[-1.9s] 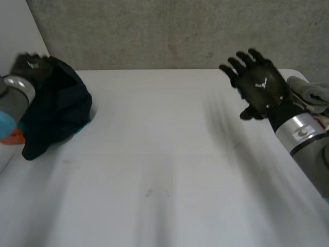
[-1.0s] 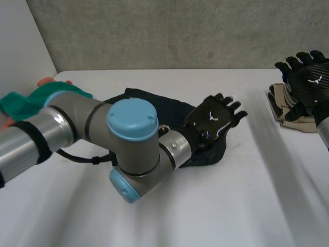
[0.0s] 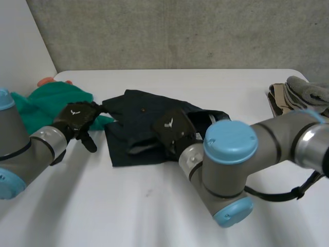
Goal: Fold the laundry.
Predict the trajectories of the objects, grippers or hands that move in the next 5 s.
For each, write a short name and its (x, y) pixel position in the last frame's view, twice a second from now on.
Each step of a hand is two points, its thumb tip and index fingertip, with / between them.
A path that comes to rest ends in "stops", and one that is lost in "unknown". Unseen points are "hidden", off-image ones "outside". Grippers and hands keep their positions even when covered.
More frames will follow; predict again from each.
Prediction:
dark navy shorts: (163, 130) (171, 118) (181, 133) (182, 134) (180, 121) (205, 104) (205, 43) (195, 73) (185, 117) (182, 115) (176, 107)
left robot hand: (94, 150)/(106, 110) (129, 177)/(138, 136) (127, 153)/(133, 133) (126, 165)/(133, 147) (120, 133)/(127, 117) (106, 62)/(114, 47) outside outside (126, 140)/(133, 125) (126, 131)/(133, 117) (119, 114)/(126, 101)
right robot hand: (162, 149)/(153, 131) (205, 80)/(198, 62) (254, 130)/(250, 91) (256, 162)/(238, 131) (245, 132)/(236, 115) (266, 60)/(258, 43) outside outside (225, 105)/(216, 78) (226, 127)/(216, 108) (235, 114)/(224, 99)

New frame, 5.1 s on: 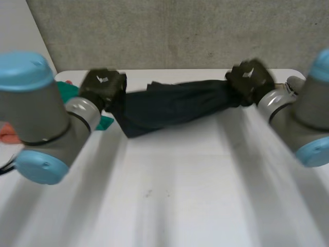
dark navy shorts: (175, 104) (203, 121) (180, 18) (170, 109) (178, 147) (186, 141) (191, 138) (208, 147) (180, 150) stops
left robot hand: (116, 108)/(123, 95) (103, 80)/(112, 67) outside (106, 149)/(116, 134) (107, 202)/(122, 181) (129, 145)/(140, 117) (136, 119)/(145, 84) (131, 126)/(143, 79) (127, 112)/(135, 61) (150, 120)/(170, 66) (174, 127)/(204, 71)
right robot hand: (239, 100)/(228, 85) (270, 72)/(260, 59) outside (239, 121)/(228, 107) (249, 166)/(234, 147) (247, 138)/(232, 110) (246, 157)/(234, 131) (272, 134)/(263, 117) (167, 149)/(153, 129) (180, 164)/(164, 136) (193, 180)/(176, 143)

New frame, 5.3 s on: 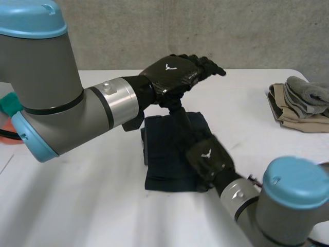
dark navy shorts: (180, 152) (182, 136) (260, 26) (287, 47) (314, 68) (314, 82) (312, 86) stops
green towel: (56, 109) (56, 109) (56, 109) (56, 109) (56, 109) (56, 109) (56, 109) (64, 105) (103, 108) (147, 134) (159, 154)
left robot hand: (188, 131)/(225, 74) (182, 133)/(220, 79) (177, 110)/(216, 50) (180, 119)/(219, 61) (182, 128)/(221, 72) (185, 133)/(224, 77) (124, 59)/(142, 15) (98, 61)/(107, 35) (120, 86)/(127, 72) (132, 121)/(147, 98) (111, 151)/(131, 122)
right robot hand: (200, 189)/(182, 147) (195, 154)/(185, 133) (275, 44)/(267, 21) (283, 57)/(285, 33) (291, 70)/(302, 46) outside outside outside (257, 133)/(236, 85) (247, 168)/(224, 116) (230, 204)/(205, 153)

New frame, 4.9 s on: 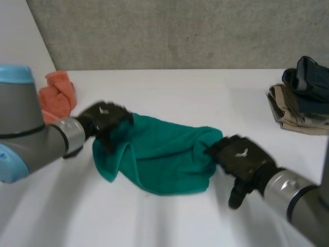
green towel: (158, 154) (163, 154) (168, 152) (172, 149) (172, 153) (172, 153) (182, 142) (189, 130) (184, 129) (177, 130) (180, 129)
left robot hand: (111, 151)/(132, 121) (114, 151)/(129, 129) (114, 144)/(123, 128) (119, 154)/(128, 129) (124, 199)/(137, 161) (107, 191)/(117, 165) (93, 137)/(100, 121) (91, 103)/(97, 92) (94, 112)/(100, 102) (98, 131)/(104, 121) (85, 104)/(92, 93)
right robot hand: (233, 206)/(207, 152) (216, 197)/(197, 157) (207, 173)/(196, 146) (224, 134)/(213, 113) (223, 151)/(210, 130) (222, 155)/(209, 133) (229, 137)/(216, 115) (250, 97)/(239, 83) (241, 117)/(227, 100) (225, 152)/(207, 130) (268, 158)/(259, 119)

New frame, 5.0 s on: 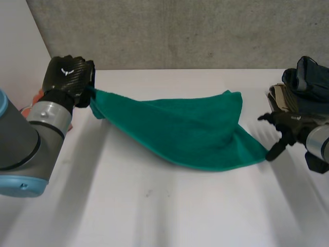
green towel: (180, 129) (174, 118) (170, 110) (168, 107) (175, 110) (196, 112) (190, 66) (177, 73) (177, 115) (178, 149) (177, 141)
left robot hand: (85, 104)/(92, 93) (93, 81)/(101, 69) (96, 66)/(104, 54) (89, 69)/(98, 57) (77, 84)/(86, 72) (58, 113)/(68, 101) (55, 31)/(63, 22) (76, 71)/(82, 62) (79, 117)/(87, 107) (81, 138)/(89, 128) (92, 125)/(100, 104)
right robot hand: (268, 158)/(259, 119) (242, 167)/(237, 132) (230, 164)/(227, 135) (243, 146)/(240, 129) (256, 140)/(253, 129) outside (315, 15)/(308, 6) (276, 70)/(270, 61) (272, 115)/(264, 105) (274, 140)/(264, 130) (261, 131)/(252, 109)

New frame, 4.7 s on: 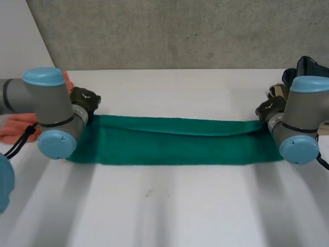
green towel: (177, 141) (177, 141) (187, 144) (204, 148) (193, 147) (164, 151) (188, 153) (171, 156) (168, 159) (166, 157) (163, 152)
left robot hand: (89, 121)/(95, 112) (94, 127)/(104, 99) (98, 132)/(109, 92) (100, 135)/(113, 90) (93, 133)/(104, 84) (98, 132)/(111, 82) (126, 136)/(143, 85) (128, 127)/(139, 74) (138, 173)/(141, 128) (150, 166)/(164, 119) (170, 143)/(200, 92)
right robot hand: (266, 126)/(259, 116) (258, 134)/(247, 105) (267, 136)/(256, 106) (288, 134)/(279, 114) (213, 121)/(195, 100) (170, 153)/(148, 121) (236, 138)/(225, 119) (203, 143)/(190, 98) (191, 170)/(175, 128) (189, 172)/(172, 136) (174, 174)/(156, 145)

